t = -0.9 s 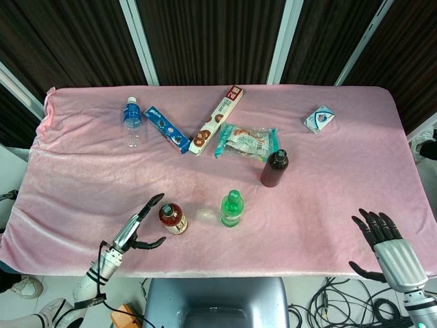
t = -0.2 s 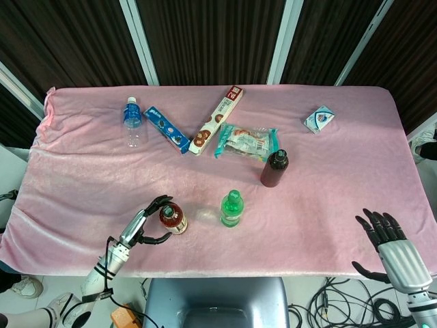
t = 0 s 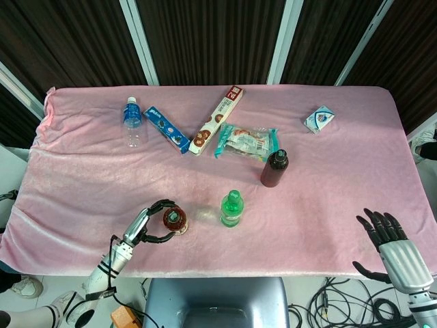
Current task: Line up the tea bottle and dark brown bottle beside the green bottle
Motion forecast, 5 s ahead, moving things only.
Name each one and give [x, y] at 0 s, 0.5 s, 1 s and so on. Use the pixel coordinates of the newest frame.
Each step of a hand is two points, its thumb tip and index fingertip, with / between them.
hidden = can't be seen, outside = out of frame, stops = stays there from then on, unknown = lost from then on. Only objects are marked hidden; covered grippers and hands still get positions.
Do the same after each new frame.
amber tea bottle with cream label: [175, 221] [176, 213] [204, 207] [208, 211] [209, 213] [209, 214] [207, 213] stops
left robot hand: [174, 232]/[175, 202] [175, 223]/[175, 196] [205, 218]/[206, 191] [209, 221]/[209, 195] [210, 223]/[211, 198] [209, 224]/[211, 196] [204, 223]/[206, 191] [184, 223]/[186, 188] [126, 229]/[123, 193] [52, 245]/[42, 208] [50, 244]/[41, 208]
right robot hand: [353, 262]/[356, 216] [354, 263]/[358, 217] [356, 264]/[360, 217] [358, 263]/[362, 217] [358, 264]/[363, 217] [358, 264]/[363, 217] [358, 264]/[363, 218] [358, 264]/[362, 218] [353, 251]/[358, 206] [327, 208]/[335, 166] [292, 190]/[298, 154]

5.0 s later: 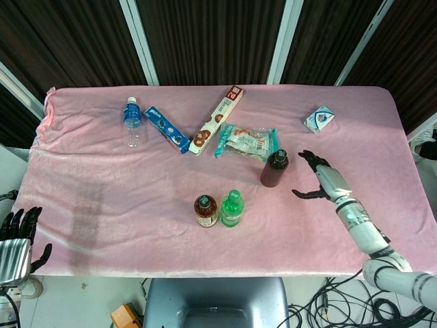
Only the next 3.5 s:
dark brown bottle: [274, 169] [273, 169] [271, 178] [267, 200] [261, 208] [258, 212] stops
right robot hand: [292, 190]/[298, 154] [272, 185]/[283, 153] [269, 185]/[276, 165] [267, 210]/[272, 185] [262, 217]/[266, 192] [260, 221]/[264, 191] [286, 226]/[288, 185] [319, 233]/[320, 191]

